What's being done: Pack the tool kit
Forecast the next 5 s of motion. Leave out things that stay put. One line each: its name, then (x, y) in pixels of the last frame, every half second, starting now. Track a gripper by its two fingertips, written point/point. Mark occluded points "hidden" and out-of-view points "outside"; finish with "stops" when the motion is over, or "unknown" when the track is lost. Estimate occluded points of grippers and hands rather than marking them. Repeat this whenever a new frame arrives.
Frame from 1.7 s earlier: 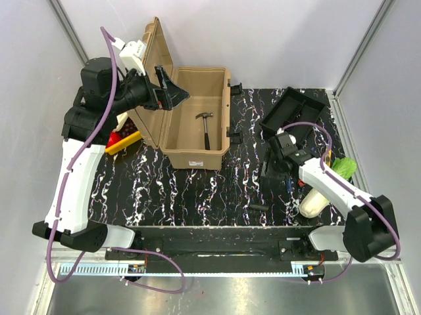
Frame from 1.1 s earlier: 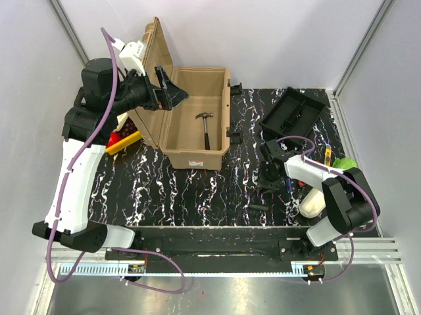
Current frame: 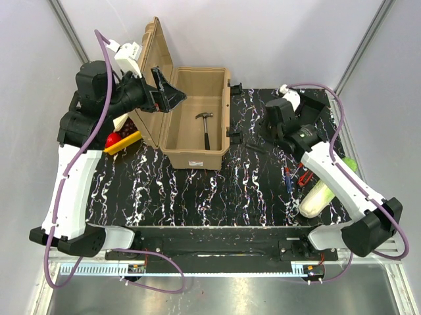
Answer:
black rubber mallet: (262, 129) (214, 102) (190, 124) (190, 131) stops
black tool tray: (293, 116) (293, 116) (293, 116) (293, 116) (293, 116) (293, 116) (293, 116) (293, 116) (296, 115) (298, 114) (264, 103)
robot's left gripper: (164, 92)/(185, 94) (162, 92)/(183, 94) (156, 91)/(179, 93) (156, 91)/(179, 93) (155, 91)/(178, 93) (149, 85)/(173, 89) (155, 86)/(178, 89) (157, 82)/(180, 85) stops
robot's right gripper: (263, 129)/(263, 129) (208, 105)/(208, 105) (189, 129)/(189, 129) (186, 135)/(191, 135) (186, 129)/(198, 128) (234, 86)/(258, 88) (288, 106)/(307, 116) (286, 107)/(300, 115) (290, 118)/(296, 121) (296, 116)/(299, 118) (295, 73)/(300, 75)

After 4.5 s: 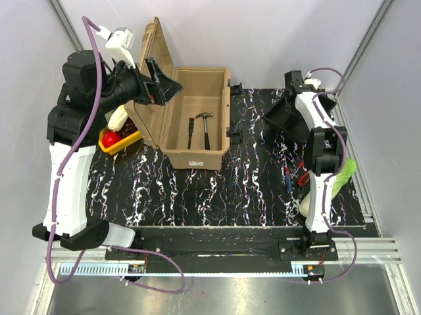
black tool tray: (299, 114) (261, 102) (213, 93) (200, 104) (195, 113) (195, 117) stops
robot's left gripper: (158, 82)/(181, 85) (158, 83)/(180, 86) (149, 87)/(174, 89) (136, 87)/(163, 88) (136, 88)/(162, 88) (136, 88)/(162, 88) (136, 88)/(162, 88) (134, 89)/(161, 90) (134, 89)/(161, 90) (137, 90)/(163, 91) (145, 91)/(170, 94)
robot's right gripper: (297, 114)/(300, 116) (290, 71)/(295, 73) (211, 89)/(217, 90) (199, 107)/(204, 107) (195, 115)/(200, 116) (195, 121)/(200, 122) (195, 122)/(200, 123) (192, 125)/(205, 126) (188, 119)/(209, 119) (220, 104)/(244, 106) (274, 151)/(295, 159)

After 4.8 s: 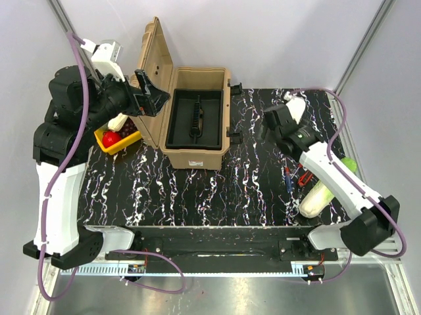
blue and red screwdriver: (287, 175) (287, 175) (287, 174) (286, 173) (282, 169) (246, 118) (208, 116) (206, 122) (206, 125) stops
robot's right gripper: (267, 133)/(289, 140) (277, 173)/(295, 184) (276, 175)/(292, 184) (283, 177)/(289, 180) (280, 175)/(280, 175) (245, 123)/(245, 123) (209, 123)/(209, 123) (206, 127)/(206, 127) (206, 129)/(207, 129) (204, 126)/(210, 127) (213, 111)/(228, 113)

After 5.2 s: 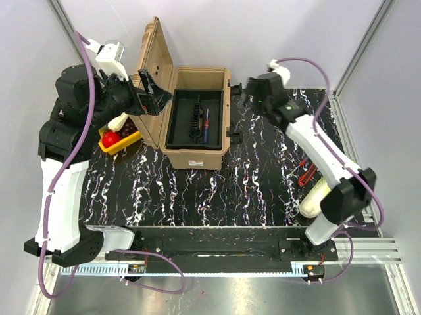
blue and red screwdriver: (303, 161) (303, 161) (303, 161) (302, 159) (289, 140) (248, 107) (210, 116) (213, 122) stops
robot's right gripper: (243, 102)/(266, 109) (294, 139)/(310, 151) (304, 153)/(312, 162) (305, 160)/(306, 161) (301, 137)/(301, 137) (243, 101)/(243, 101) (211, 113)/(211, 113) (213, 119)/(213, 119) (213, 116)/(218, 116) (214, 113)/(225, 113) (280, 116)/(301, 126)

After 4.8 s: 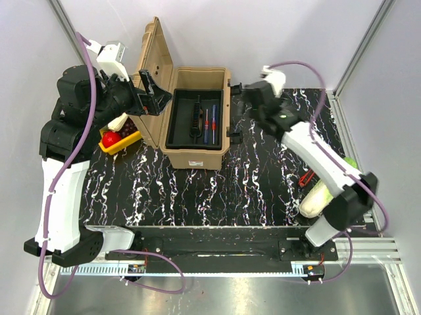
red utility knife: (309, 173) (309, 173) (309, 173) (307, 170) (297, 155) (252, 103) (193, 105) (181, 115) (180, 121) (180, 127) (180, 127)
robot's right gripper: (247, 107)/(270, 112) (303, 154)/(320, 168) (302, 164)/(316, 178) (303, 168)/(311, 176) (294, 158)/(298, 162) (249, 100)/(254, 103) (186, 106)/(192, 107) (176, 119)/(182, 120) (179, 127)/(185, 128) (176, 125)/(186, 127) (176, 124)/(187, 126)

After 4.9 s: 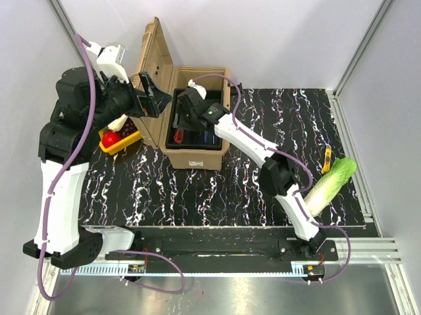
yellow utility knife: (326, 159) (326, 159) (326, 159) (326, 159) (326, 159) (321, 165) (316, 170) (312, 173) (312, 173) (312, 173) (310, 168)
robot's right gripper: (175, 125)/(186, 126) (196, 106)/(212, 108) (300, 118)/(318, 131) (315, 143)/(331, 157) (317, 144)/(333, 156) (308, 144)/(323, 156) (303, 152)/(320, 163) (312, 148)/(324, 164) (312, 158)/(318, 174) (310, 167)/(314, 178) (310, 169)/(311, 170)

